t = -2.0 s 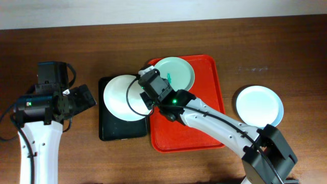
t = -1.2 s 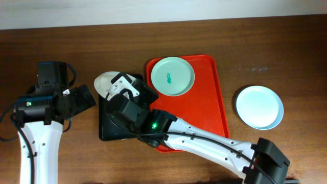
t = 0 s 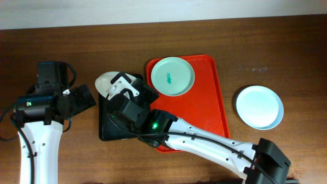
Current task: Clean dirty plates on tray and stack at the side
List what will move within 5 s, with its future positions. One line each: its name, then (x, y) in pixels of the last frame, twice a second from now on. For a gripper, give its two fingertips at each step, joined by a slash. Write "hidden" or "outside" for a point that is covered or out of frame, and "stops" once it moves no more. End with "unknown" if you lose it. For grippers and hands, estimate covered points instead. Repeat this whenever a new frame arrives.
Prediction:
white plate: (118, 88) (120, 90) (126, 82) (133, 94) (186, 100) (249, 104) (259, 106) stops
pale green plate: (173, 76) (173, 76) (173, 76) (173, 76) (173, 76) (173, 76) (173, 76) (173, 76) (173, 77) (181, 96) (182, 114)
robot's right gripper: (139, 80)/(139, 80) (142, 82)/(142, 82) (150, 75)/(150, 75) (159, 83)/(159, 83) (202, 84)/(202, 84) (280, 114)/(280, 114) (263, 112)/(271, 122) (202, 79)/(211, 79) (194, 75)/(196, 75) (201, 97)/(202, 97) (206, 115)/(208, 115)

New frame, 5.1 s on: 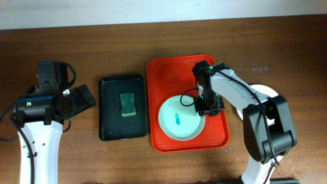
green and yellow sponge: (128, 104) (128, 104) (127, 107) (125, 110) (125, 111) (125, 112) (125, 113) (125, 112) (124, 112) (136, 106) (157, 100)
robot's left gripper: (59, 113)/(87, 98) (81, 107)/(105, 94) (122, 111)/(132, 110) (119, 114)/(129, 114) (123, 104)/(123, 104) (115, 106)/(130, 105) (125, 115)/(125, 115) (119, 109)/(130, 108) (125, 112)/(125, 112) (127, 97)/(127, 97) (160, 96)/(160, 96)
robot's right gripper: (202, 116)/(209, 115) (208, 94)/(217, 94) (215, 103)/(225, 104) (214, 104)/(224, 104) (214, 104)/(224, 104) (214, 104)/(224, 104) (214, 109)/(225, 109) (213, 107)/(224, 109) (210, 109)/(220, 110) (203, 110)/(209, 110) (202, 111)/(202, 111)

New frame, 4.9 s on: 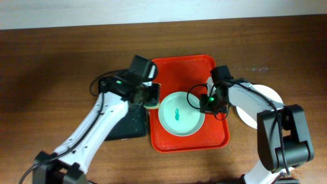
pale green plate: (181, 113) (181, 111) (180, 110) (180, 110) (179, 109) (179, 109) (179, 109) (179, 109) (168, 109) (144, 102) (123, 95)
green and yellow sponge: (152, 97) (177, 112) (169, 108) (177, 108) (164, 110) (142, 108) (120, 105) stops
robot's left gripper: (153, 94)/(153, 94) (180, 111)/(180, 111) (166, 105)/(166, 105) (191, 112)/(191, 112) (166, 107)/(166, 107) (153, 91)/(153, 91) (120, 103)/(120, 103) (109, 100)/(127, 96) (58, 112)/(85, 97) stops
robot's right gripper: (202, 111)/(203, 111) (201, 112)/(202, 112) (201, 112)/(201, 112) (201, 113)/(202, 113) (200, 113)/(201, 113) (200, 113)/(201, 113) (200, 113)/(201, 113) (200, 112)/(201, 112) (207, 111)/(207, 111) (160, 105)/(160, 105) (148, 89)/(148, 89)

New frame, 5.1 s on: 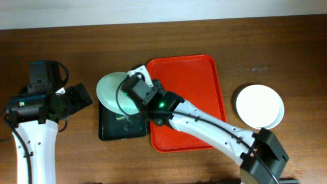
pale green plate: (122, 94) (119, 90) (121, 90) (121, 89) (121, 89) (151, 84) (207, 74) (247, 85) (259, 105) stops
robot's right gripper: (145, 86)/(146, 86) (144, 83)/(144, 83) (143, 84)/(144, 84) (144, 84)/(144, 84) (144, 84)/(144, 84) (148, 89)/(148, 89) (219, 81)/(219, 81) (284, 123)/(284, 123) (267, 119)/(277, 132) (214, 126)/(235, 116) (223, 124)/(251, 114)

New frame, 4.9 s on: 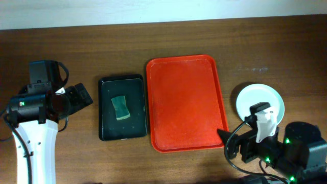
robot's left gripper: (57, 112)/(85, 97) (57, 112)/(85, 97) (57, 112)/(85, 97) (57, 112)/(85, 97) (62, 112)/(90, 99) (70, 118)/(98, 113) (81, 119)/(107, 115) stops
robot's right gripper: (217, 130)/(243, 119) (232, 114)/(261, 110) (225, 111)/(251, 107) stops

